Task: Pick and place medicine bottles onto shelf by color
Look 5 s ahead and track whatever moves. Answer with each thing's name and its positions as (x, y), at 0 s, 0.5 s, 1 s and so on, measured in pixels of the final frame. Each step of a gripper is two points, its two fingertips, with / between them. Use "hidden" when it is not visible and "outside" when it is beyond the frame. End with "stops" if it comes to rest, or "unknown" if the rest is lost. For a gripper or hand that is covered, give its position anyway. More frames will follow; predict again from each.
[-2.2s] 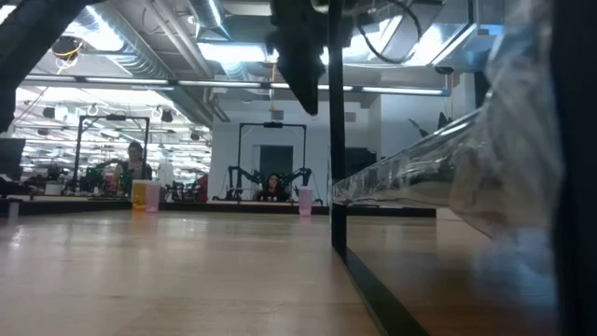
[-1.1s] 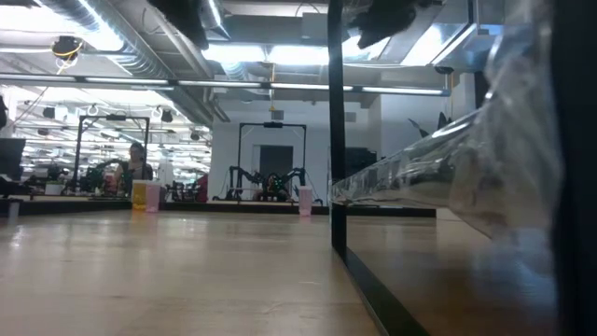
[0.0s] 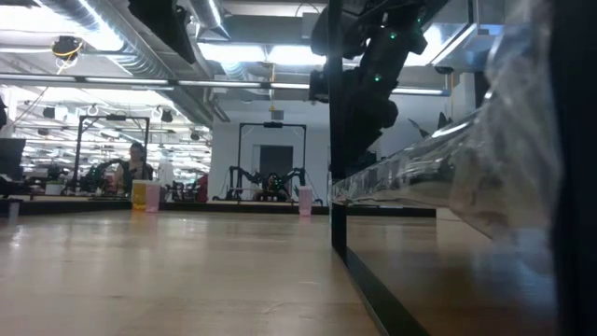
green medicine bottle: (340, 202) (340, 202) (340, 202) (340, 202) (340, 202) (340, 200) (350, 183) (393, 132) (463, 103) hidden hidden
robot's left gripper: (193, 62)/(188, 57) (193, 63)/(188, 57) (193, 63)/(189, 57) (193, 63)/(189, 57) (193, 63)/(189, 57) (193, 63)/(189, 57) (193, 63)/(189, 57) (208, 49)/(201, 41) (214, 32)/(206, 20) (221, 18)/(210, 5) (229, 35)/(218, 23)
robot's right gripper: (336, 166)/(334, 165) (338, 184)/(333, 182) (337, 184)/(332, 181) (337, 183)/(333, 182) (336, 183)/(333, 181) (335, 182)/(333, 181) (339, 158)/(337, 159) (382, 100)/(378, 107) (475, 63)/(467, 78) (560, 24)/(547, 46) (564, 62)/(552, 77)

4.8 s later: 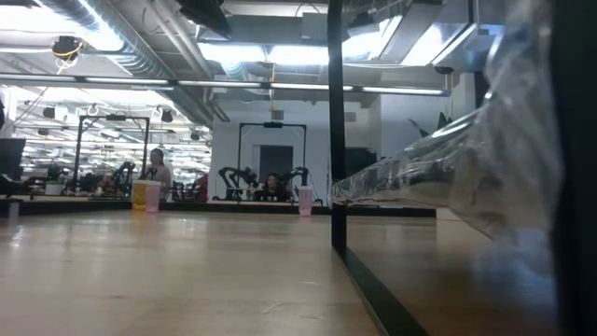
robot's right gripper: (563, 53)/(549, 69) (576, 71)/(563, 84) (589, 88)/(573, 99) outside/(586, 105) outside/(577, 109) outside outside/(595, 89) outside outside outside outside

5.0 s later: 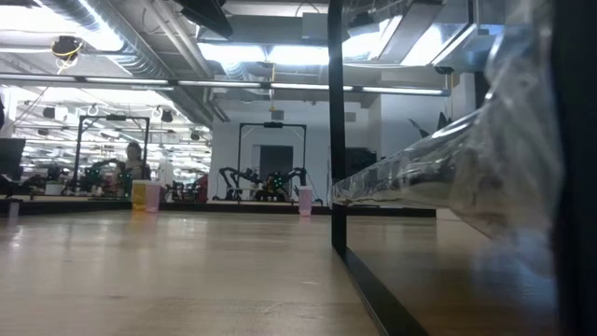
robot's left gripper: (230, 34)/(219, 22) (229, 59)/(223, 51) (201, 103)/(204, 99) (177, 146)/(186, 145) (157, 159)/(167, 160) (151, 158)/(161, 160) (152, 159)/(162, 160) (151, 159)/(161, 160) (151, 159)/(162, 160) (150, 158)/(166, 160) (145, 173)/(161, 176)
robot's right gripper: outside outside/(581, 16) outside outside outside/(388, 4) (343, 2)/(350, 10) stops

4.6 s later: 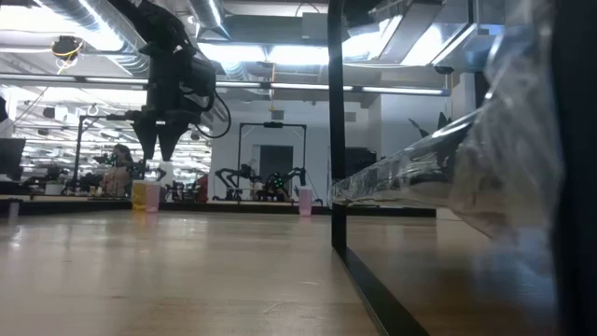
pink medicine bottle: (153, 197) (153, 197) (153, 197) (153, 197) (153, 197) (153, 197) (153, 197) (152, 197) (167, 188) (216, 155) (258, 142)
robot's left gripper: (150, 158)/(166, 160) (144, 177)/(160, 180) (148, 184)/(163, 188) (149, 184)/(164, 188) (146, 187)/(163, 191) (148, 192)/(164, 196) (149, 193)/(161, 196) (149, 193)/(156, 195) (162, 188)/(167, 189) (218, 154)/(220, 154) (253, 128)/(253, 127)
robot's right gripper: (343, 7)/(350, 14) (343, 7)/(350, 14) (343, 7)/(350, 14) (343, 7)/(350, 14) (343, 7)/(350, 14) (343, 7)/(350, 14) (343, 7)/(350, 14) (343, 7)/(350, 14) (343, 7)/(350, 14) (343, 7)/(350, 14) outside/(350, 11)

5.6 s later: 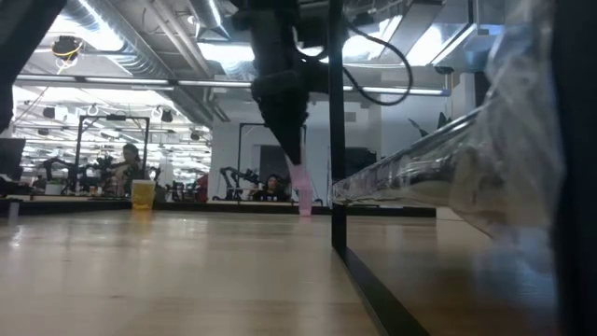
pink medicine bottle: (297, 167) (298, 198) (296, 201) (292, 201) (288, 201) stops
robot's left gripper: (296, 163)/(295, 162) (297, 197)/(295, 198) (294, 198)/(292, 199) (290, 198)/(289, 199) (288, 200)/(286, 201) (288, 202)/(283, 205) (295, 175)/(290, 174) (290, 136)/(287, 135) (259, 120)/(257, 117) (231, 95)/(232, 89) (205, 43)/(207, 32)
robot's right gripper: outside outside outside outside outside outside outside outside outside outside outside/(320, 14)

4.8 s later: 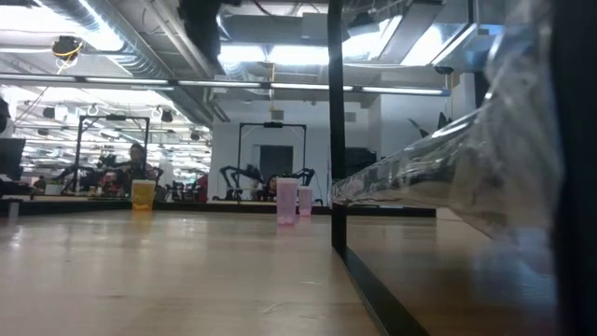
pink medicine bottle: (286, 202) (286, 202) (286, 202) (286, 202) (286, 202) (290, 175) (306, 131) (373, 45) (456, 11) (493, 35) (514, 45)
robot's left gripper: (217, 67)/(219, 58) (191, 28)/(192, 15) (180, 29)/(179, 15) (177, 30)/(175, 16) (177, 30)/(175, 16) (177, 30)/(175, 16) (177, 30)/(175, 16) (180, 21)/outside outside outside outside
robot's right gripper: outside (291, 58)/(295, 68) (280, 153)/(280, 153) (283, 185)/(283, 181) (286, 195)/(286, 191) (285, 197)/(285, 195) (295, 122)/(294, 125) (365, 9)/(363, 22) outside/(452, 1) (525, 16)/(509, 49) (540, 67)/(521, 94)

